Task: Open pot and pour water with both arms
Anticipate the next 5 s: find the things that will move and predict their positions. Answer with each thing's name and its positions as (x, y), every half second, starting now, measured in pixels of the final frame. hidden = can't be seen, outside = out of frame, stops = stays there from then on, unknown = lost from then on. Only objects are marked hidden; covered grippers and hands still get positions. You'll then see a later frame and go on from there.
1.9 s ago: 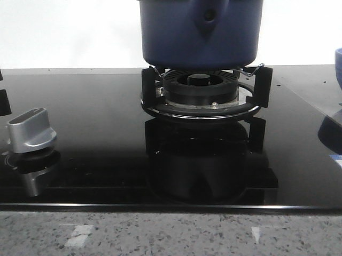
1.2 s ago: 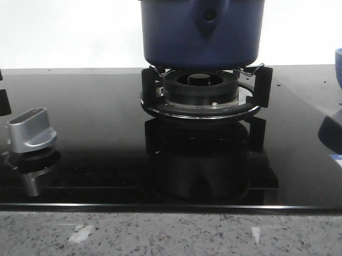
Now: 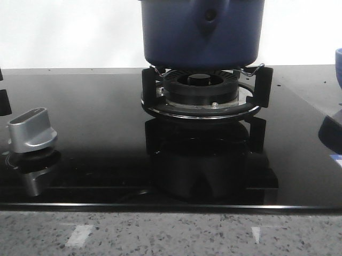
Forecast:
blue bowl: (339, 68) (339, 68) (339, 68) (339, 68) (335, 45) hidden hidden hidden hidden hidden hidden

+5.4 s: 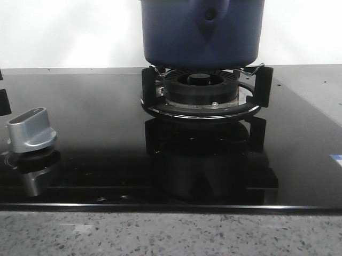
blue bowl: hidden hidden hidden hidden hidden hidden hidden hidden (334, 42) (335, 70) (336, 71)

